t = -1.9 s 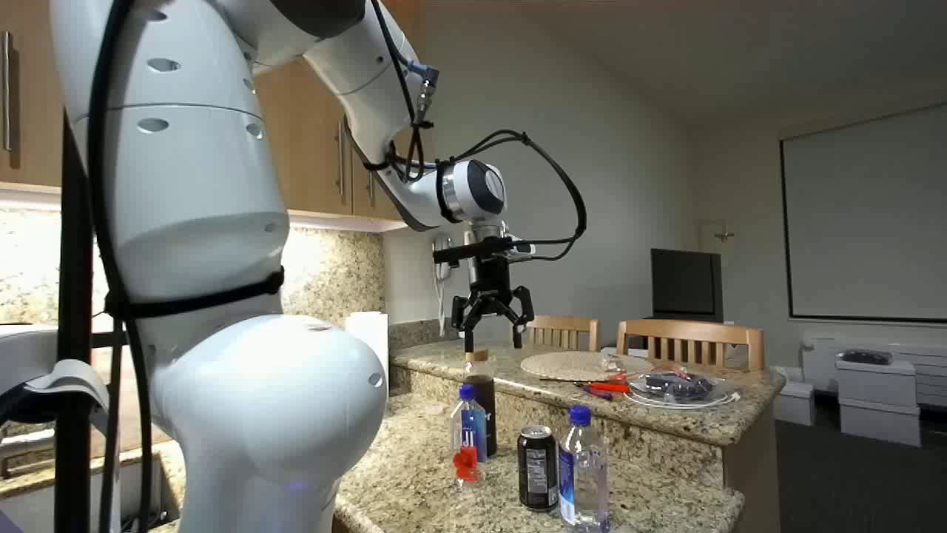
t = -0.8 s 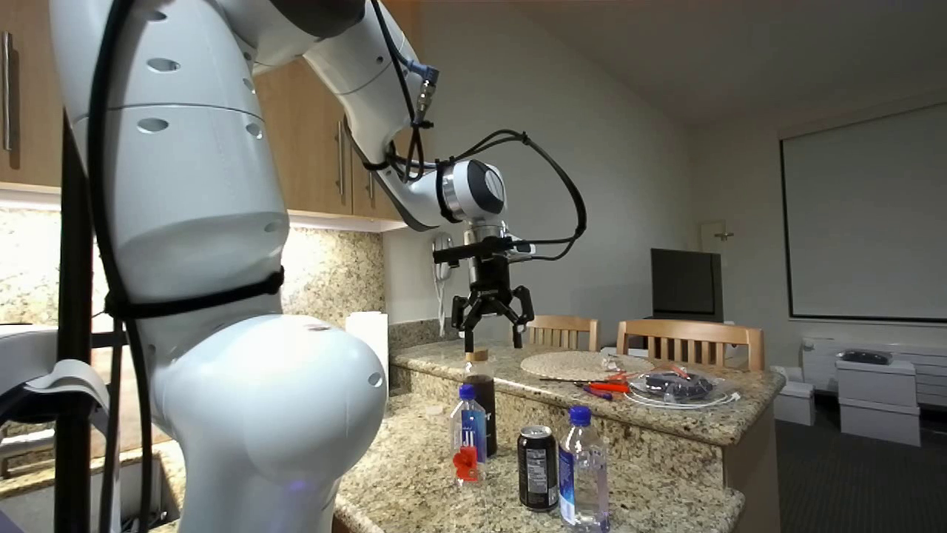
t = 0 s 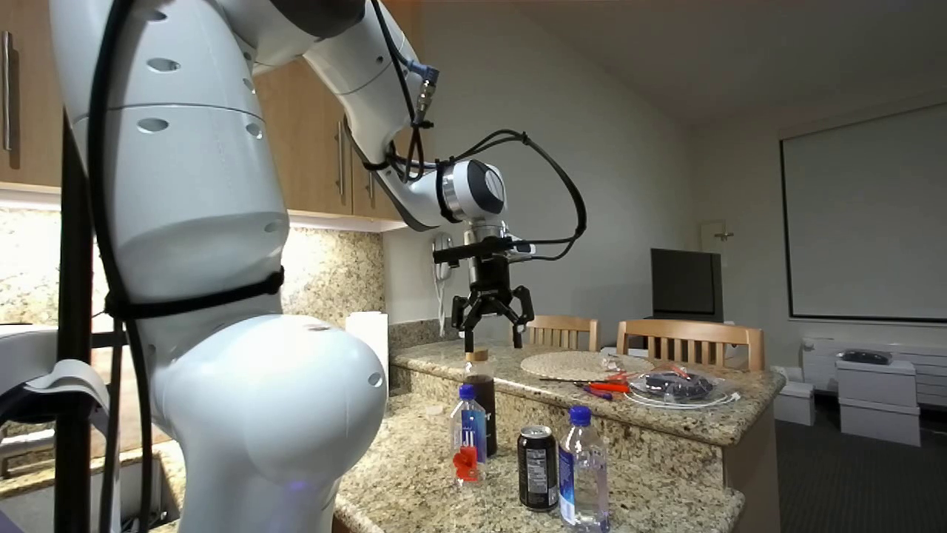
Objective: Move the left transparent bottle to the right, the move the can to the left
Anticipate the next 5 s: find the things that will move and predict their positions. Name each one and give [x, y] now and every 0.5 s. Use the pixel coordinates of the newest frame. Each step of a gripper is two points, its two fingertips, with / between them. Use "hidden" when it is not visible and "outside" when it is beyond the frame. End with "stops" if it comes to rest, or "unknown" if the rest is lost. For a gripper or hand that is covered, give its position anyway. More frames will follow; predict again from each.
gripper: [517, 348]/[473, 353] [517, 348]/[473, 353] [517, 348]/[473, 352] [512, 334]/[469, 338] [482, 293]/[435, 298] [479, 293]/[431, 298] [479, 293]/[431, 298] [486, 297]/[440, 302] [499, 320]/[456, 323] [495, 353]/[454, 354] [491, 395]/[453, 391]

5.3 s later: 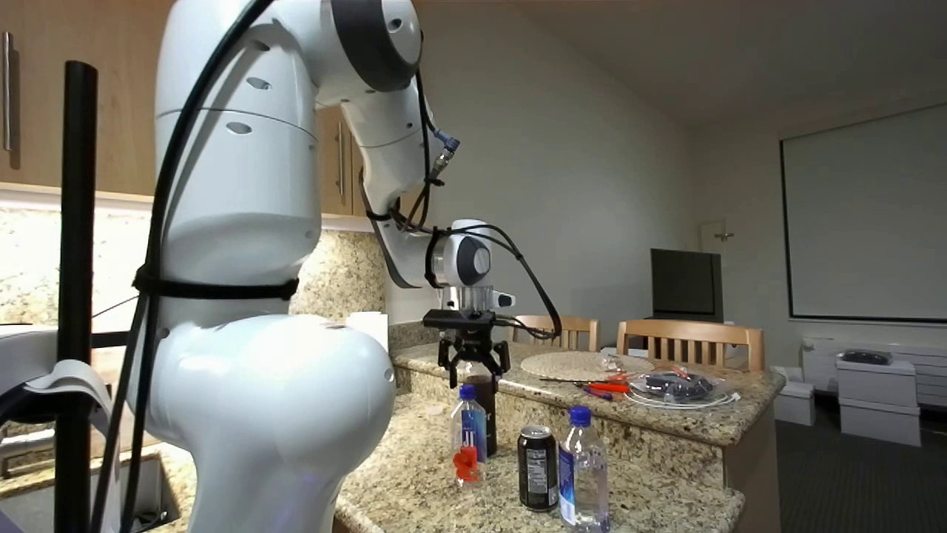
clear Fiji water bottle: [468, 441] [468, 441] [468, 441] [468, 441] [468, 441] [468, 441] [468, 440] [468, 438] [469, 432] [470, 410] [473, 382]
gripper: [493, 392]/[456, 388] [490, 351]/[450, 349] [476, 346]/[434, 345] [475, 354]/[434, 352] [478, 395]/[438, 390] [484, 412]/[444, 406] [484, 415]/[455, 411] [483, 414]/[458, 412] [486, 408]/[460, 407] [485, 386]/[459, 386] [486, 355]/[461, 357]

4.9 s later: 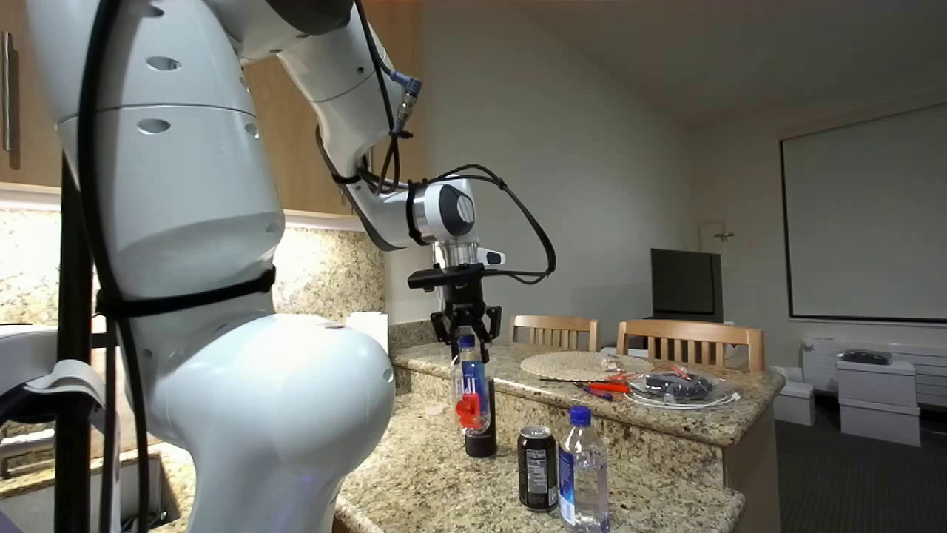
clear Fiji water bottle: [471, 388] [481, 365] [497, 347] [518, 326] [559, 323] [608, 333] [630, 375] [651, 417] [652, 453] [636, 466] [625, 475]
gripper: [485, 363]/[459, 364] [495, 339]/[470, 342] [509, 321]/[485, 326] [524, 297]/[501, 303] [573, 291]/[547, 298] [627, 297]/[593, 303] [652, 331]/[613, 334] [679, 378]/[636, 377] [681, 424]/[636, 420] [663, 432]/[621, 426] [647, 438]/[607, 433]

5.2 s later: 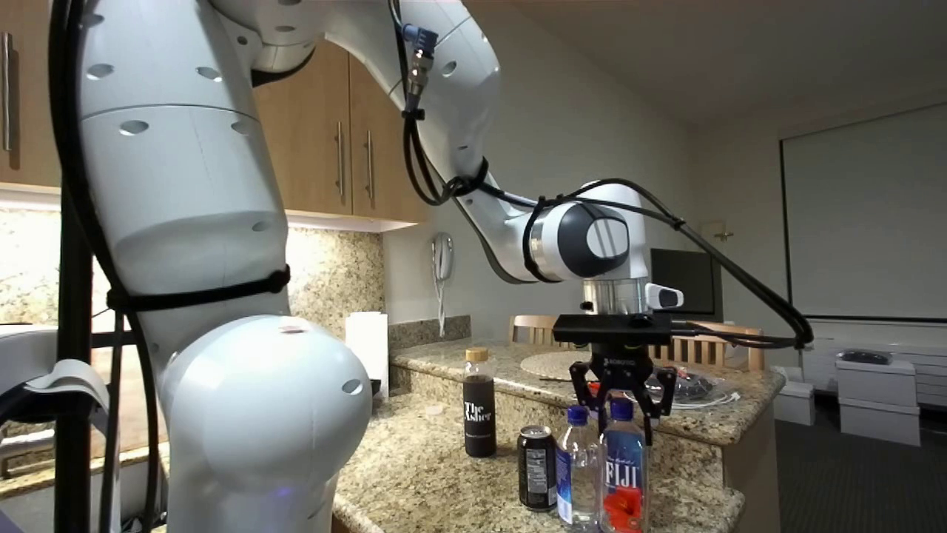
clear Fiji water bottle: [623, 481] [626, 489] [644, 497] [638, 493] [625, 489] [621, 494] stops
gripper: [648, 443]/[607, 438] [651, 453]/[610, 446] [670, 461]/[627, 453] [665, 459]/[623, 450] [652, 456]/[612, 447] [646, 458]/[603, 447] [654, 454]/[594, 439] [654, 443]/[594, 430] [649, 403]/[590, 397] [627, 378]/[571, 376] [588, 362]/[537, 364]

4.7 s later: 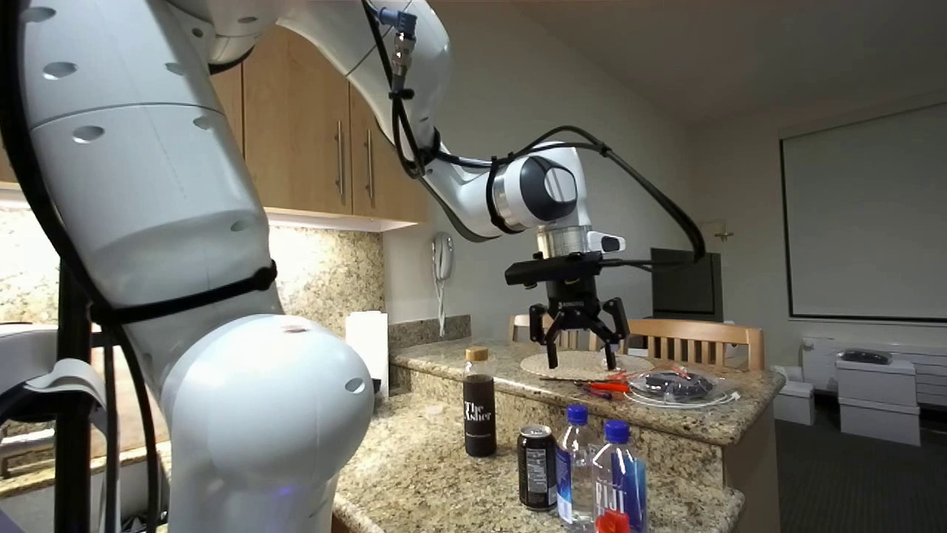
gripper: [610, 369]/[557, 369] [568, 359]/[520, 362] [533, 369]/[490, 372] [522, 373]/[478, 379] [546, 384]/[498, 389] [551, 404]/[501, 403] [549, 401]/[501, 404] [547, 429]/[504, 434] [554, 440]/[515, 447] [560, 442]/[525, 452] [565, 443]/[537, 454]

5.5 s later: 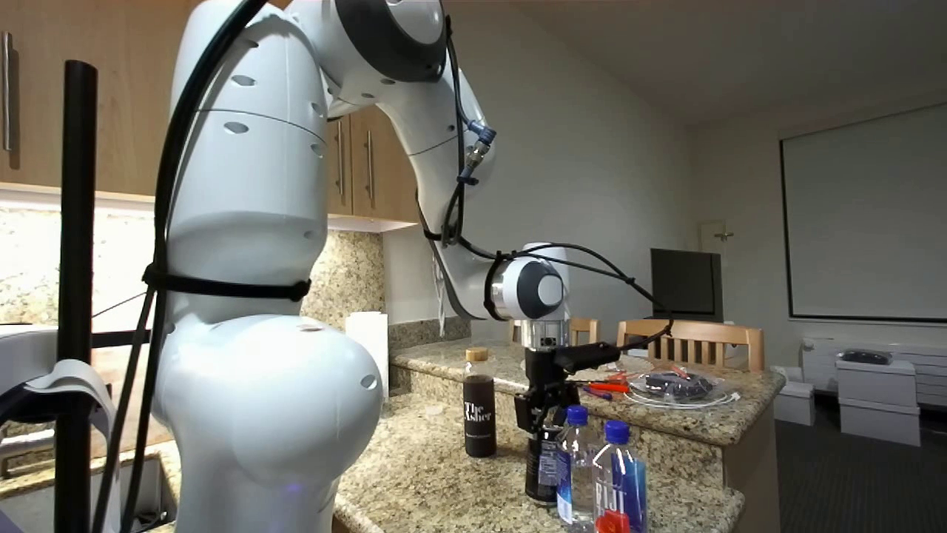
black soda can: [547, 465] [552, 458] [548, 457] [547, 456] [549, 453] [553, 450] [553, 450] [553, 450] [556, 449] stops
gripper: [559, 443]/[537, 453] [546, 445]/[541, 447] [538, 443]/[534, 445] [536, 442]/[533, 443] [543, 427]/[529, 434] [552, 405]/[524, 419] [561, 399]/[531, 414] [568, 410]/[539, 424] [570, 416]/[542, 429] [571, 432]/[545, 443] [569, 437]/[548, 446]

